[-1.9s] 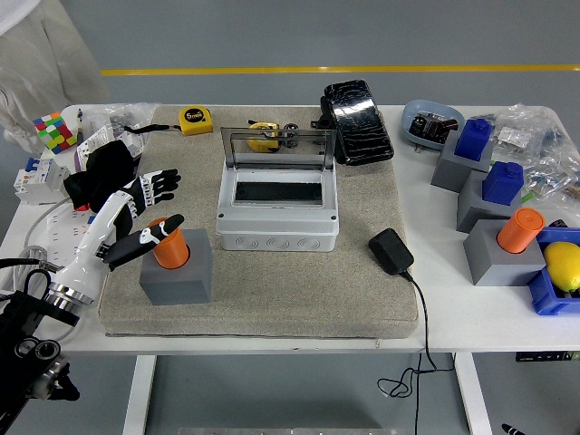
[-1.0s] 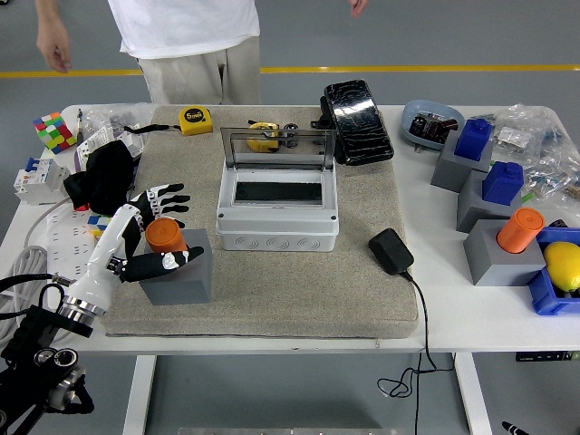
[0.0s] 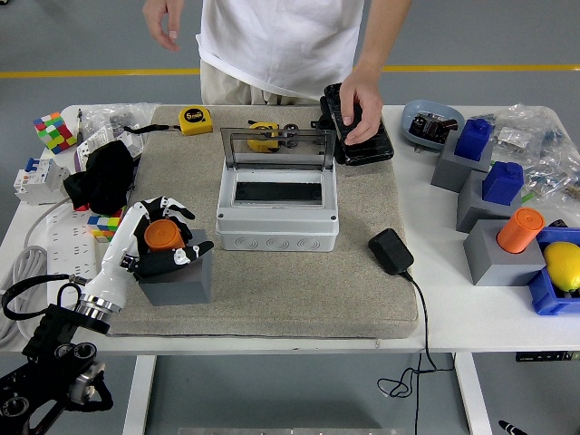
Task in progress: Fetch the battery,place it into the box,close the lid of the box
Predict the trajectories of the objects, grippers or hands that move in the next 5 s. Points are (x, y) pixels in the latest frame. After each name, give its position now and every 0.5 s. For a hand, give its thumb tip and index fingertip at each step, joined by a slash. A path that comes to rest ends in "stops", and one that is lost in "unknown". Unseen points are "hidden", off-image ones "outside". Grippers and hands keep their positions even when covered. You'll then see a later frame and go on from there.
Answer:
orange cylindrical battery: (168, 244) (169, 243) (169, 239) (183, 220) (223, 200) (270, 192) (283, 187) (284, 181) (283, 179) (266, 191) (266, 191)
left robot hand: (212, 245)/(193, 217) (215, 239)/(192, 232) (216, 229)/(192, 230) (232, 214)/(207, 214) (270, 210)/(248, 199) (308, 216)/(296, 189) (312, 212)/(309, 184) (310, 204)/(310, 178) (310, 199)/(313, 176) (309, 204)/(320, 170) (318, 202)/(327, 168)
human hand on the left: (173, 37)/(176, 49) (178, 47)/(180, 60) (189, 59)/(189, 71) (192, 70)/(190, 78) (185, 74)/(181, 79) (181, 73)/(178, 78) (184, 75)/(181, 80) stops
human hand on the right: (347, 122)/(347, 142) (331, 143)/(345, 171) (324, 153)/(341, 188) (324, 154)/(338, 192) stops

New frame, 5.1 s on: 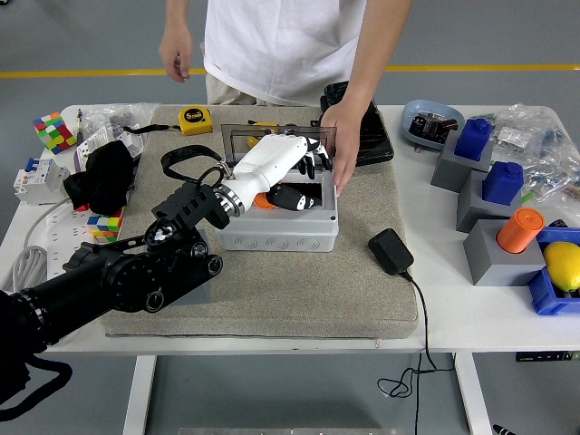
orange cylindrical battery: (266, 191) (266, 191) (266, 191) (266, 191) (266, 191) (269, 191) (280, 192) (292, 193) (301, 192) stops
left robot hand: (320, 201)/(328, 168) (324, 198)/(334, 164) (284, 174)/(289, 145) (247, 185)/(261, 173) (237, 188)/(256, 174) (250, 191)/(269, 174) (263, 195)/(283, 178) (277, 192)/(298, 176) (302, 189)/(321, 172) (317, 185)/(339, 169) (328, 202)/(353, 181)

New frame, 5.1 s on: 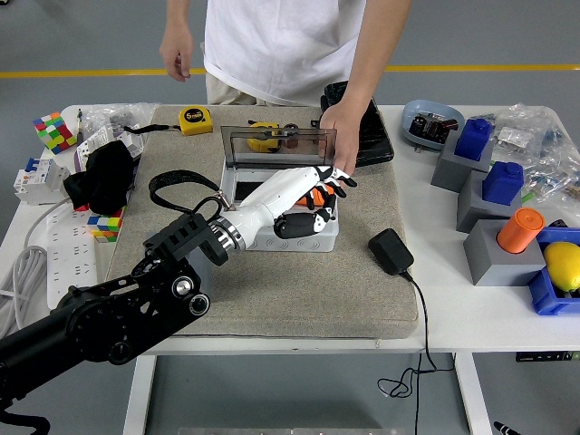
tinted transparent box lid: (279, 148) (279, 148) (279, 148) (279, 148) (279, 149) (278, 150) (278, 151) (278, 151) (277, 156) (277, 171) (278, 186)
left robot hand: (331, 207)/(356, 185) (341, 221)/(358, 171) (337, 218)/(355, 181) (332, 219)/(350, 189) (331, 213)/(349, 181) (343, 182)/(362, 146) (342, 162)/(350, 120) (329, 156)/(319, 111) (320, 173)/(308, 126) (312, 208)/(302, 160) (309, 216)/(300, 169)
human hand on the left: (185, 75)/(183, 81) (185, 75)/(183, 81) (186, 74)/(184, 81) (185, 75)/(184, 81) (185, 76)/(184, 81) (186, 76)/(184, 82) (186, 76)/(185, 83) (186, 77)/(184, 83) (186, 78)/(184, 84) (186, 78)/(184, 84) (177, 57)/(176, 63)

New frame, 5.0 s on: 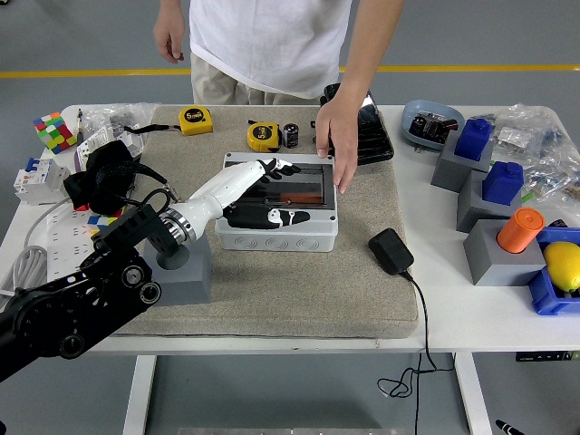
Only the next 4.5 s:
left robot hand: (309, 216)/(300, 169) (283, 185)/(270, 139) (254, 169)/(239, 127) (227, 162)/(210, 125) (197, 142)/(183, 109) (185, 139)/(171, 107) (177, 138)/(162, 105) (172, 134)/(158, 100) (169, 139)/(154, 104) (168, 150)/(153, 117)
human hand on the left: (177, 57)/(176, 63) (81, 41)/(73, 48) outside outside outside outside outside outside outside outside

